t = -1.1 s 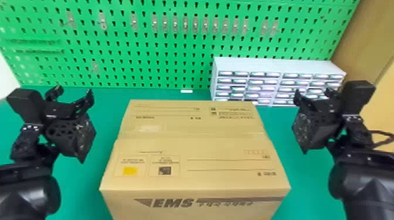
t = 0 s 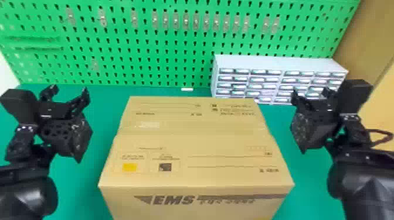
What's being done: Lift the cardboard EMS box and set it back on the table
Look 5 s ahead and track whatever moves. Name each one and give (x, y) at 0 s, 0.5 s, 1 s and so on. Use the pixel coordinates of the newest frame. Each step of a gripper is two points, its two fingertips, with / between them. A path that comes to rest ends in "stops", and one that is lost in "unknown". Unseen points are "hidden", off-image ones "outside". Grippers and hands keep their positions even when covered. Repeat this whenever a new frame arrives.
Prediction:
cardboard EMS box: (195, 167) (195, 162) (196, 156) (196, 153) (196, 152) (196, 152) (196, 152) (188, 149) (187, 148) (186, 142) (184, 136)
left gripper: (55, 87)/(86, 89) (55, 87)/(86, 89) (55, 87)/(86, 89) (52, 87)/(83, 90) (46, 88)/(78, 90) (56, 93)/(87, 96) (63, 93)/(94, 96) (78, 92)/(108, 95) (81, 92)/(110, 95) (77, 85)/(107, 89) (73, 79)/(104, 83)
right gripper: (294, 90)/(325, 88) (294, 90)/(324, 88) (294, 90)/(324, 89) (293, 91)/(324, 90) (292, 92)/(322, 90) (292, 104)/(323, 104) (289, 104)/(319, 104) (267, 98)/(296, 99) (265, 98)/(294, 98) (266, 90)/(295, 90) (267, 83)/(296, 82)

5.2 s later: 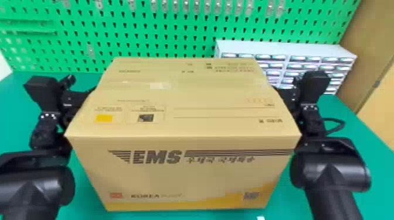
cardboard EMS box: (184, 133) (180, 123) (180, 122) (180, 122) (180, 122) (180, 129) (182, 147) (183, 152) (192, 152) (199, 153) (199, 153)
left gripper: (72, 77)/(103, 80) (66, 66)/(97, 70) (65, 64)/(97, 68) (65, 64)/(97, 68) (65, 64)/(97, 68) (67, 72)/(98, 76) (77, 96)/(107, 99) (76, 100)/(106, 103) (48, 99)/(80, 101) (26, 97)/(59, 98) (26, 96)/(59, 97)
right gripper: (267, 80)/(297, 79) (267, 69)/(297, 69) (267, 68)/(297, 67) (267, 68)/(297, 67) (267, 68)/(297, 67) (264, 76)/(294, 76) (259, 97)/(288, 98) (260, 104)/(289, 104) (295, 105)/(327, 107) (324, 106)/(358, 108) (330, 106)/(365, 109)

